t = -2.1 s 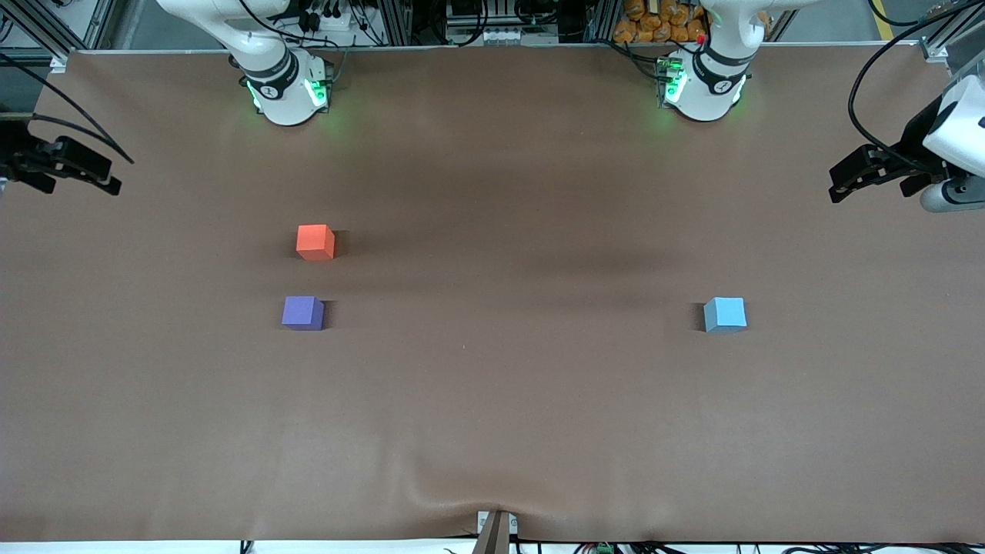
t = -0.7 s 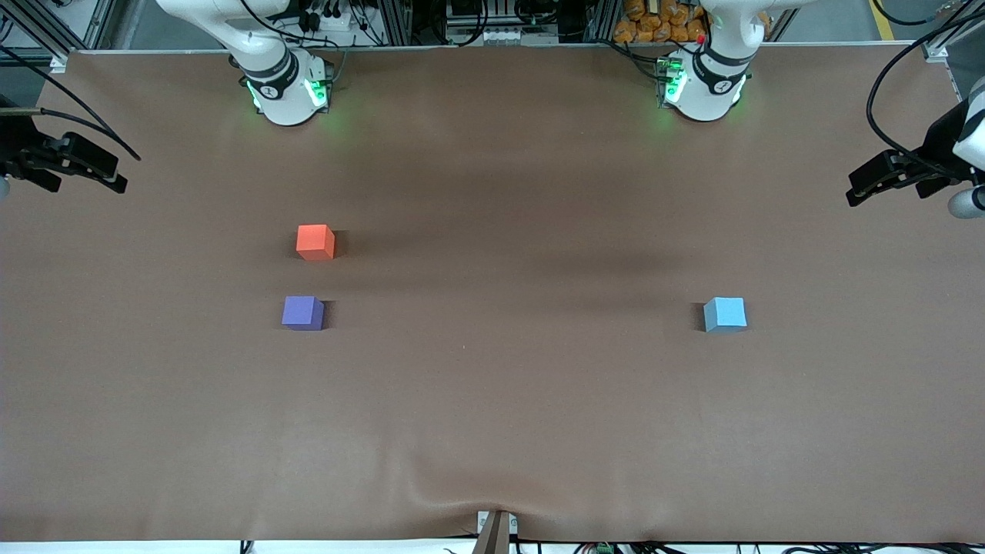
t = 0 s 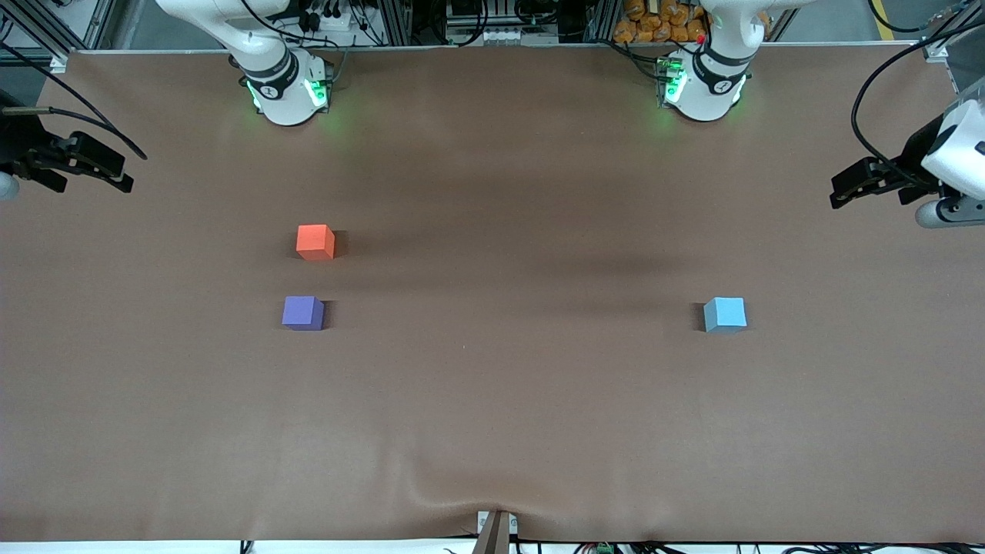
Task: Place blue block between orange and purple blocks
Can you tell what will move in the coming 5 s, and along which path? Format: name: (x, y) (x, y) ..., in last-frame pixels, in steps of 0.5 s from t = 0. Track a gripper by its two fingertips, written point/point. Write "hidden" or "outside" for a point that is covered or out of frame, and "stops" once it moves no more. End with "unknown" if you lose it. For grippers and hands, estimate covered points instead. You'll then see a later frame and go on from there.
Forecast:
blue block: (725, 314) (725, 314) (725, 314) (725, 314) (725, 314) (725, 314) (719, 316) (667, 321) hidden hidden hidden
robot's left gripper: (835, 204)/(897, 199) (792, 253)/(846, 249) (744, 290)/(789, 288) (713, 303)/(755, 303) (712, 308)/(753, 308) (708, 314)/(748, 314) (712, 316)/(735, 316) (658, 317)/(681, 322) (535, 292)/(558, 301) (470, 278)/(493, 281) (454, 267)/(489, 268)

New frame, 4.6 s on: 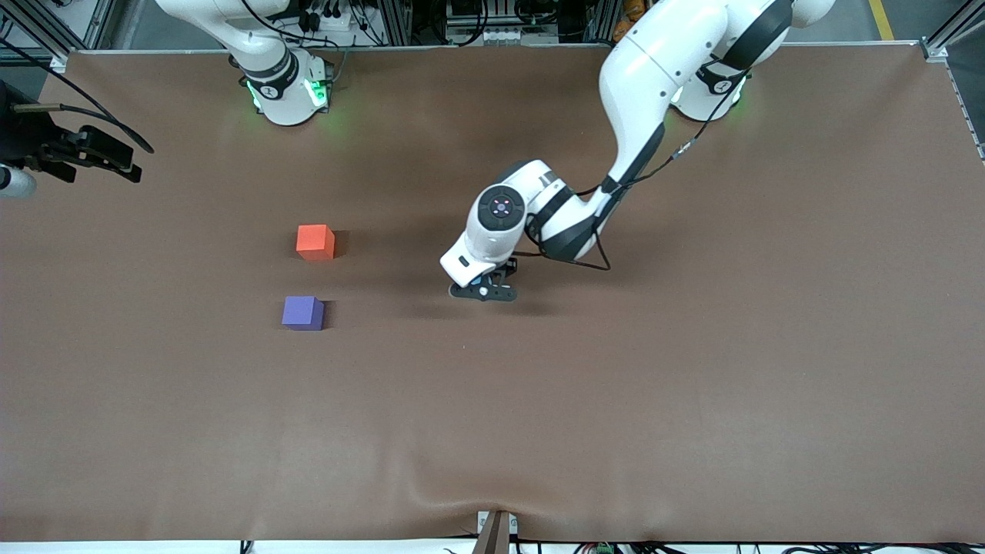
robot's left gripper: (465, 273)/(487, 275) (450, 268)/(489, 269) (483, 286)/(530, 281) (641, 310)/(694, 298) (786, 294)/(845, 284) (840, 266)/(903, 259) (836, 260)/(900, 253) (843, 248)/(908, 241) (850, 249)/(914, 241) (863, 250)/(926, 240) (858, 251)/(922, 241)
robot's right gripper: (77, 177)/(137, 176) (79, 191)/(139, 191) (123, 222)/(179, 221) (200, 246)/(249, 253) (302, 269)/(346, 287) (374, 278)/(417, 292) (417, 280)/(459, 290) (442, 278)/(482, 286) (454, 261)/(494, 267) (456, 264)/(495, 269) (448, 277)/(472, 280)

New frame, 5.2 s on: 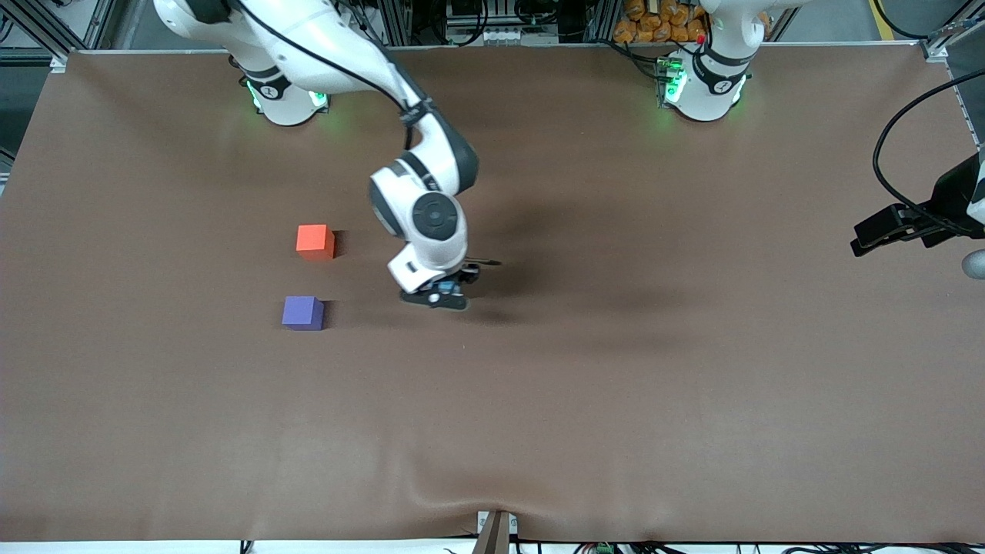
blue block: (445, 279) (369, 271) (332, 262) (309, 267) (305, 271) stops
robot's left gripper: (857, 251)/(921, 242) (855, 251)/(919, 242) (855, 250)/(919, 241) (852, 249)/(915, 241) (852, 249)/(916, 240) (852, 248)/(916, 240) (851, 247)/(916, 241) (851, 247)/(915, 241) (851, 243)/(915, 236) (846, 238)/(911, 232) (825, 220)/(890, 216)
robot's right gripper: (432, 278)/(456, 282) (354, 267)/(378, 269) (317, 256)/(340, 256) (292, 265)/(315, 265) (293, 273)/(315, 273) (296, 277)/(318, 276) (285, 278)/(322, 278) (224, 259)/(274, 260) (122, 227)/(184, 224) (62, 179)/(128, 176) (54, 154)/(118, 156)

